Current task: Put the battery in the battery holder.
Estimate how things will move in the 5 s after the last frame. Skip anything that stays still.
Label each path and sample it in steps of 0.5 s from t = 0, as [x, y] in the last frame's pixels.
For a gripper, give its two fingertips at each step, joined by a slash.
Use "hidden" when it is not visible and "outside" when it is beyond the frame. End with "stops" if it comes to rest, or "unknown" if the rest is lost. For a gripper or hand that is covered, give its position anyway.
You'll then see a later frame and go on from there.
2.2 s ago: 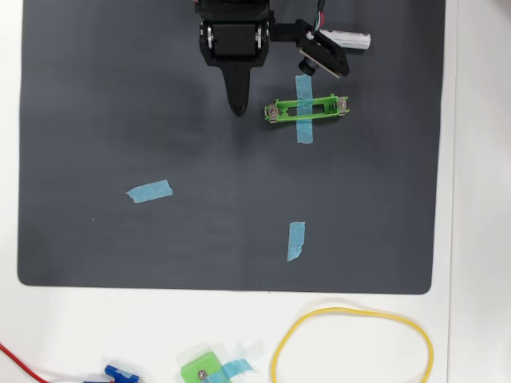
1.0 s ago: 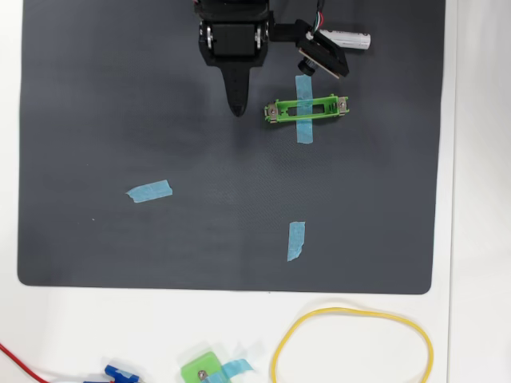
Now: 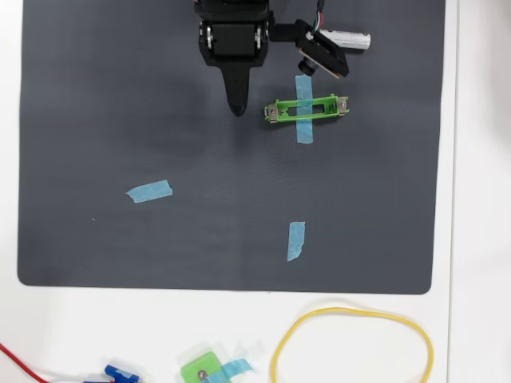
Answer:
gripper: [242, 120]/[242, 120] [242, 120]/[242, 120] [242, 120]/[242, 120] [243, 101]/[243, 101] [271, 24]/[271, 24] [328, 19]/[328, 19] [320, 9]/[320, 9] [339, 18]/[339, 18] [344, 22]/[344, 22] [342, 18]/[342, 18] [339, 12]/[341, 22]

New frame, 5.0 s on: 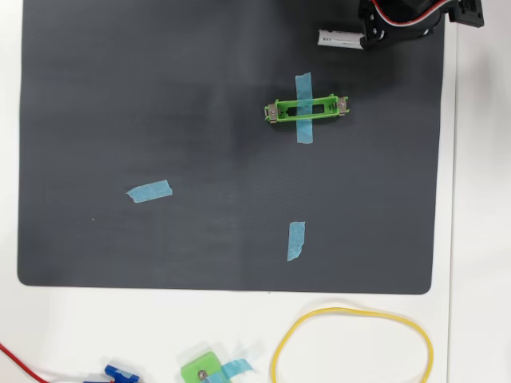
white AA battery: [344, 39] [344, 39] [344, 39] [344, 39] [344, 39] [344, 39] [344, 39] [344, 37] [342, 28] [350, 36] [354, 50]
gripper: [339, 12]/[341, 22] [351, 12]/[361, 58] [339, 12]/[347, 59] [330, 13]/[335, 60] [318, 11]/[322, 57] [326, 15]/[331, 60] [326, 11]/[330, 57] [326, 11]/[328, 48] [324, 16]/[324, 22] [332, 20]/[334, 25] [344, 37]/[346, 43]

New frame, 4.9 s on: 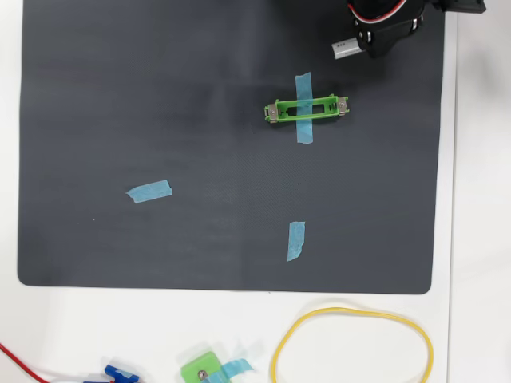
white AA battery: [359, 45] [338, 69] [335, 71] [335, 79] [324, 89] [321, 99] [322, 101] [314, 101] [311, 101] [311, 103] [310, 108]
gripper: [346, 31]/[348, 37] [334, 52]/[335, 58] [332, 54]/[334, 59] [336, 61]/[338, 67] [324, 72]/[326, 78] [325, 85]/[327, 91] [326, 86]/[328, 92] [316, 85]/[317, 91] [316, 85]/[317, 91] [318, 90]/[320, 96] [313, 93]/[314, 99]

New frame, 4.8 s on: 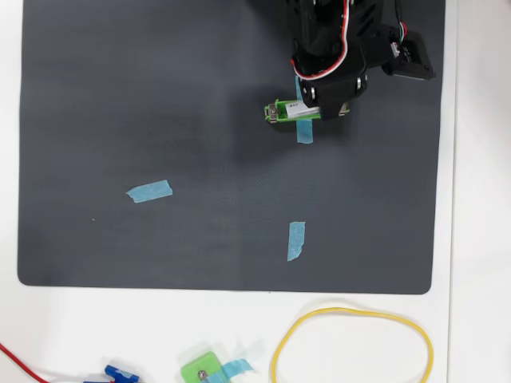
gripper: [316, 91]/[317, 97] [312, 92]/[313, 98] [312, 92]/[313, 98] [312, 92]/[313, 98] [312, 92]/[313, 100] [309, 89]/[314, 116] [309, 88]/[309, 88] [310, 89]/[310, 89] [312, 93]/[312, 93] [312, 90]/[312, 90] [318, 73]/[318, 73]

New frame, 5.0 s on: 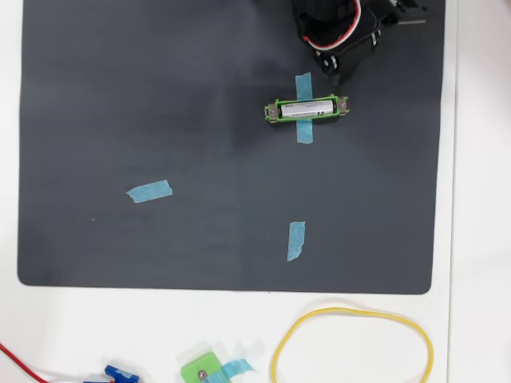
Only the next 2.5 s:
gripper: [318, 73]/[318, 73] [309, 100]/[309, 100] [268, 131]/[268, 131] [260, 124]/[260, 124] [257, 113]/[257, 113] [257, 113]/[257, 113]

